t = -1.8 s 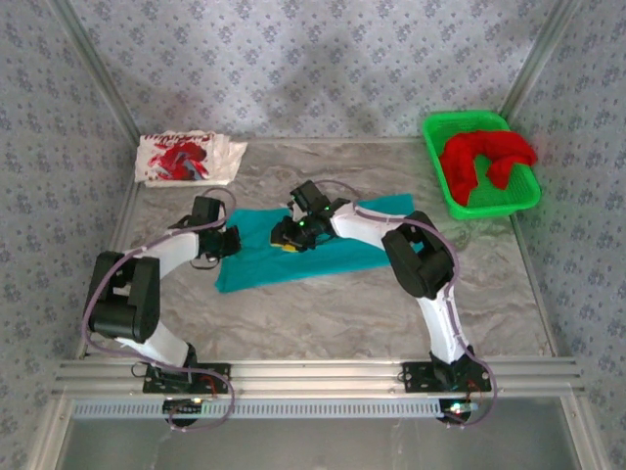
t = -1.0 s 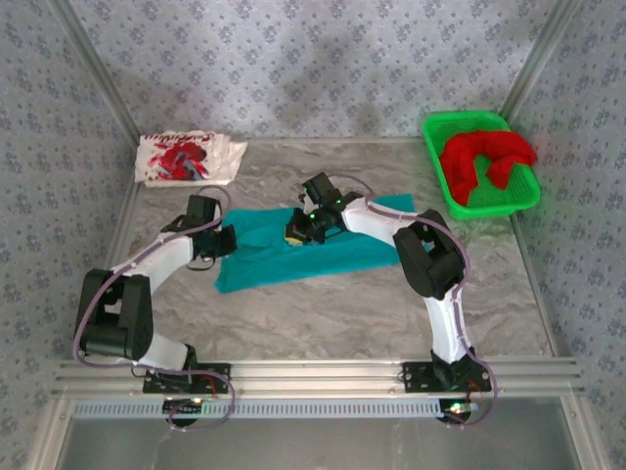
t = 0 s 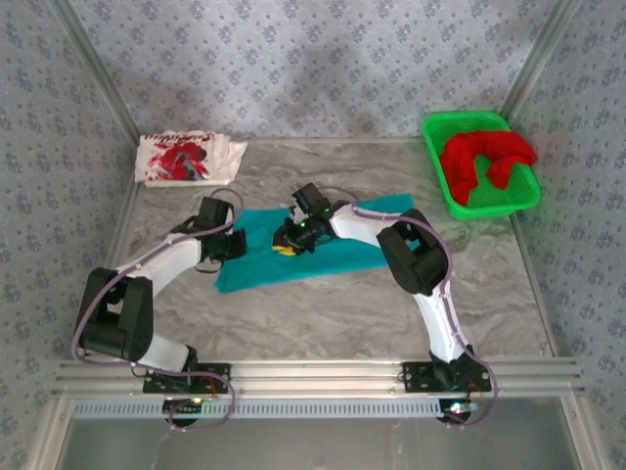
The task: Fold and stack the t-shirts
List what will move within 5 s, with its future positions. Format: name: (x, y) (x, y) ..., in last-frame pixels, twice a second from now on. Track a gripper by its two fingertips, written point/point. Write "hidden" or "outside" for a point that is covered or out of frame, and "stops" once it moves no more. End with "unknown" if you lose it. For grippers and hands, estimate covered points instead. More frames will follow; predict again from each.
teal t-shirt: (321, 243) (321, 243) (321, 243) (321, 243) (321, 243) (321, 243) (325, 240) (316, 247) (309, 255) stops
robot's left gripper: (240, 242)/(240, 242) (238, 241)/(238, 241) (233, 242)/(233, 242) (232, 249)/(233, 249) (222, 235)/(230, 230) (238, 226)/(238, 226) (247, 224)/(247, 224) (276, 179)/(276, 179) (283, 134)/(283, 134) (260, 192)/(260, 192) (263, 209)/(263, 209)
robot's right gripper: (272, 244)/(279, 247) (276, 242)/(276, 242) (283, 236)/(283, 236) (287, 244)/(289, 245) (306, 232)/(307, 233) (360, 204)/(361, 204) (377, 218)/(378, 218) (353, 268)/(353, 268) (349, 249)/(353, 250) (320, 192)/(320, 192) (318, 197)/(318, 197)

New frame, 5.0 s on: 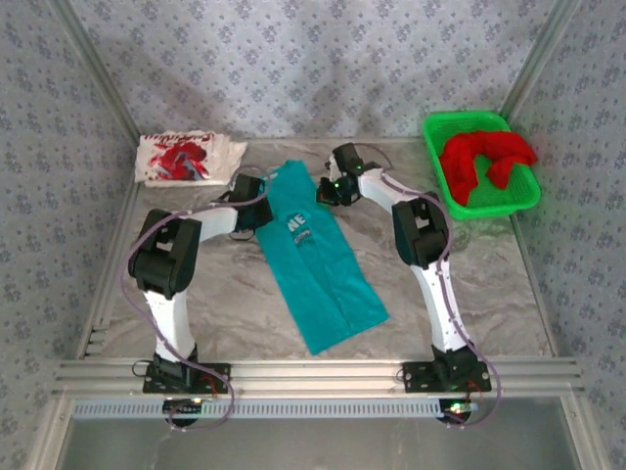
robot's left gripper: (263, 209)/(263, 209) (286, 193)/(286, 193) (299, 191)/(299, 191) (311, 158)/(316, 154) (315, 181)/(324, 175) (317, 179)/(327, 174) (324, 174)/(324, 174) (320, 163)/(320, 163) (302, 165)/(312, 158) (268, 179)/(273, 176) (293, 205)/(294, 205)
robot's right gripper: (318, 197)/(319, 197) (346, 217)/(347, 218) (369, 196)/(369, 197) (367, 194)/(367, 194) (365, 194)/(366, 194) (364, 193)/(365, 194) (364, 192)/(364, 192) (366, 196)/(367, 196) (367, 194)/(368, 194) (356, 198)/(357, 198) (344, 214)/(345, 214)

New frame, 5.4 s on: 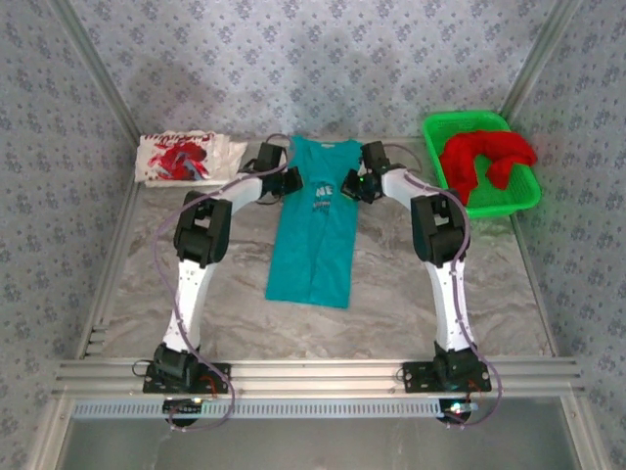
teal t-shirt: (316, 224) (318, 220) (320, 216) (322, 212) (322, 212) (322, 212) (322, 212) (322, 212) (322, 212) (323, 224) (325, 220)
robot's left gripper: (300, 178)/(300, 178) (293, 170)/(299, 164) (255, 198)/(266, 190) (269, 276)/(281, 266) (276, 278)/(286, 270) (281, 279)/(291, 273) (289, 275)/(290, 274) (290, 273)/(290, 273) (290, 274)/(290, 274) (288, 285)/(288, 285) (293, 281)/(293, 281)
robot's right gripper: (345, 188)/(345, 188) (347, 174)/(350, 175) (359, 216)/(369, 219) (364, 278)/(373, 284) (358, 274)/(367, 279) (358, 274)/(366, 280) (360, 275)/(369, 280) (350, 276)/(359, 281) (351, 278)/(352, 278) (354, 288)/(354, 288) (361, 289)/(361, 290)

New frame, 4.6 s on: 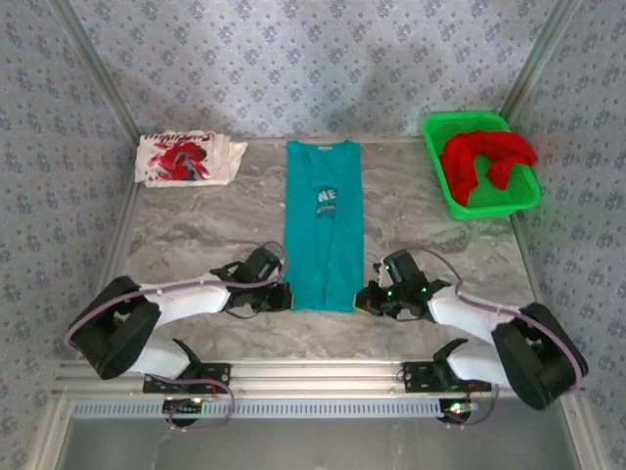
teal t-shirt: (324, 227) (326, 218) (326, 209) (326, 204) (326, 204) (326, 204) (325, 206) (319, 217) stops
robot's left gripper: (292, 296)/(292, 296) (296, 264)/(296, 264) (292, 222)/(293, 222) (294, 207)/(294, 207) (283, 177)/(297, 170) (298, 216)/(298, 216) (295, 231)/(295, 231) (289, 245)/(289, 245) (290, 261)/(290, 261) (282, 258)/(286, 255) (275, 278)/(279, 273)
robot's right gripper: (354, 300)/(355, 300) (359, 277)/(359, 278) (359, 225)/(359, 225) (356, 210)/(356, 210) (358, 177)/(367, 184) (342, 226)/(343, 226) (337, 235)/(338, 235) (343, 245)/(343, 245) (339, 257)/(340, 258) (340, 261)/(341, 262) (338, 263)/(338, 264)

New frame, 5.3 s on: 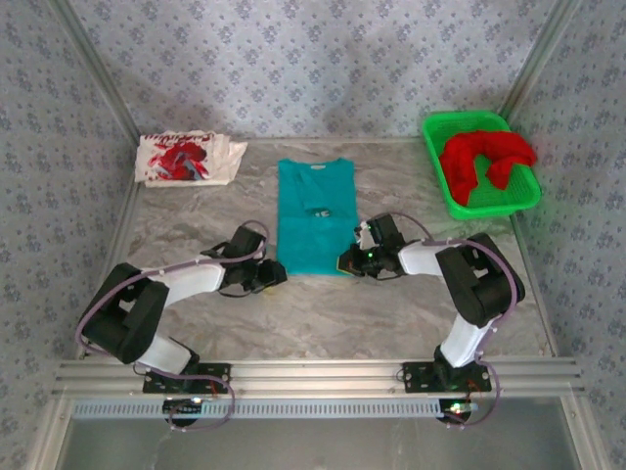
robot's left gripper: (275, 278)/(283, 270) (276, 265)/(285, 256) (280, 267)/(289, 259) (281, 267)/(290, 258) (283, 265)/(290, 259) (286, 263)/(293, 257) (304, 252)/(305, 252) (293, 254)/(293, 254) (292, 256)/(293, 256) stops
robot's right gripper: (338, 263)/(339, 263) (343, 262)/(343, 263) (343, 263)/(343, 263) (343, 262)/(343, 263) (342, 262)/(342, 262) (342, 262)/(342, 262) (342, 262)/(343, 262) (347, 256)/(354, 260) (359, 266)/(367, 272) (353, 266)/(361, 272) (356, 264)/(357, 265)

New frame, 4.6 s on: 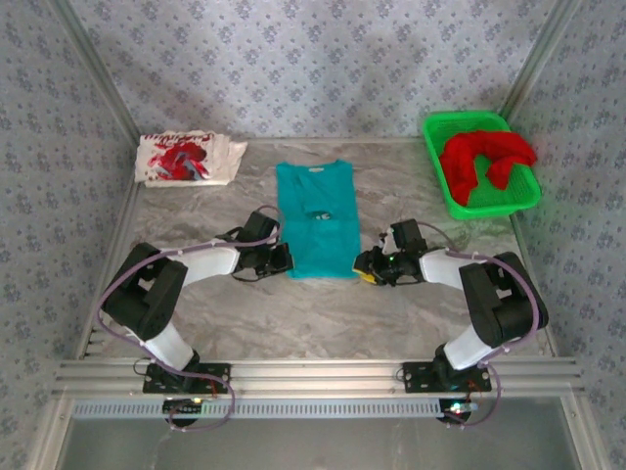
teal t-shirt: (318, 220) (316, 223) (315, 233) (315, 237) (314, 221) (313, 212) (312, 210) (318, 230) (317, 217) (317, 204) (317, 199)
robot's left gripper: (292, 259)/(292, 259) (290, 261)/(290, 260) (283, 273)/(283, 273) (283, 269)/(283, 269) (283, 214)/(283, 214) (280, 204)/(280, 204) (280, 231)/(280, 231) (284, 227)/(284, 227) (286, 202)/(286, 202) (258, 166)/(279, 146) (298, 176)/(303, 173)
robot's right gripper: (354, 264)/(361, 270) (357, 265)/(357, 265) (351, 282)/(352, 282) (358, 273)/(358, 274) (355, 213)/(356, 213) (353, 190)/(353, 190) (360, 226)/(361, 226) (360, 231)/(361, 231) (358, 193)/(359, 194) (353, 139)/(364, 149) (329, 179)/(330, 179)

